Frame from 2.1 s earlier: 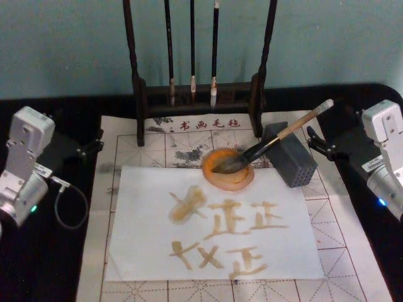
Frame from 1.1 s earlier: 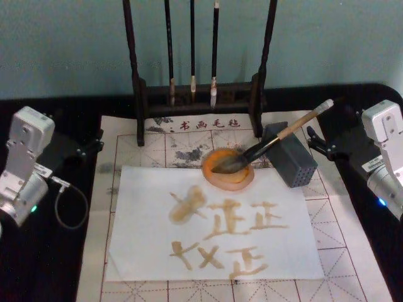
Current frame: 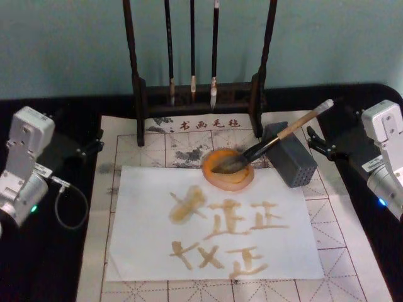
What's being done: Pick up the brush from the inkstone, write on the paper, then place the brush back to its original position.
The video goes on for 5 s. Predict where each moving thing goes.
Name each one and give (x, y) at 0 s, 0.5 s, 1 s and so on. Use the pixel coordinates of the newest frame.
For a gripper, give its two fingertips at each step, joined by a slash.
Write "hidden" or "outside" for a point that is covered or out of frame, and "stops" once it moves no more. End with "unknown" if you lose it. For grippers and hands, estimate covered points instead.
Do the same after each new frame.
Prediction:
robot's right gripper: (310, 128)/(346, 108) (310, 128)/(347, 108) (309, 130)/(344, 117) (310, 126)/(340, 127) (308, 115)/(331, 129) (301, 110)/(321, 129) (299, 105)/(316, 126) (295, 102)/(312, 124) (296, 101)/(313, 123) (297, 102)/(312, 121) (301, 108)/(308, 116)

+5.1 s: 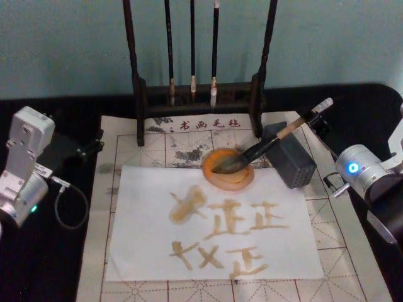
large calligraphy brush with wooden handle: (269, 140) (269, 140) (272, 128) (277, 117) (281, 119) (286, 136) (293, 157) (300, 173) (305, 189) (303, 196) (301, 199)
robot's right gripper: (302, 109)/(307, 115) (303, 110)/(307, 115) (305, 97)/(308, 101) (308, 79)/(312, 81) (298, 82)/(303, 80) (299, 99)/(305, 95) (304, 126)/(309, 119) (314, 144)/(319, 137) (315, 161)/(320, 153) (311, 169)/(316, 162) (310, 171)/(315, 163)

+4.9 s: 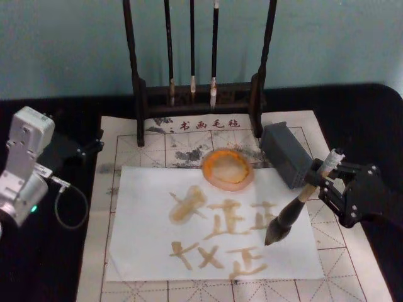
large calligraphy brush with wooden handle: (302, 199) (301, 197) (300, 196) (298, 198) (299, 204) (300, 212) (302, 214) (302, 190) (297, 159) (287, 133) (281, 125)
robot's right gripper: (310, 172)/(315, 164) (309, 172)/(314, 164) (308, 169)/(313, 161) (305, 170)/(310, 162) (306, 177)/(310, 169) (306, 189)/(311, 180) (307, 192)/(311, 183) (315, 168)/(319, 159) (310, 129)/(316, 123) (308, 92)/(313, 90) (304, 80)/(309, 81)

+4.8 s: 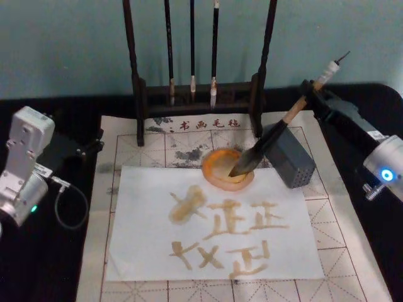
large calligraphy brush with wooden handle: (282, 124) (278, 126) (275, 128) (271, 130) (270, 133) (269, 136) (268, 137) stops
robot's right gripper: (306, 84)/(311, 84) (303, 78)/(307, 81) (301, 87)/(305, 91) (302, 96)/(306, 100) (302, 99)/(306, 104) (301, 103)/(304, 107) (300, 106)/(303, 111) (300, 106)/(303, 111) (297, 104)/(304, 113) (293, 98)/(308, 117) (292, 96)/(310, 119)

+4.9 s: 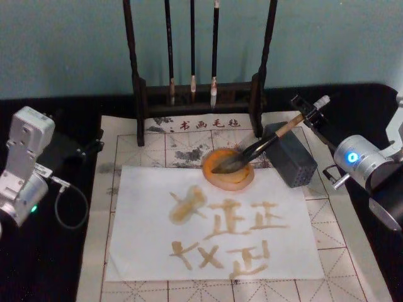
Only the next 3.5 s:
robot's right gripper: (292, 96)/(310, 119) (295, 102)/(313, 124) (310, 109)/(328, 129) (302, 124)/(330, 128) (292, 146)/(325, 135) (291, 151)/(325, 136) stops

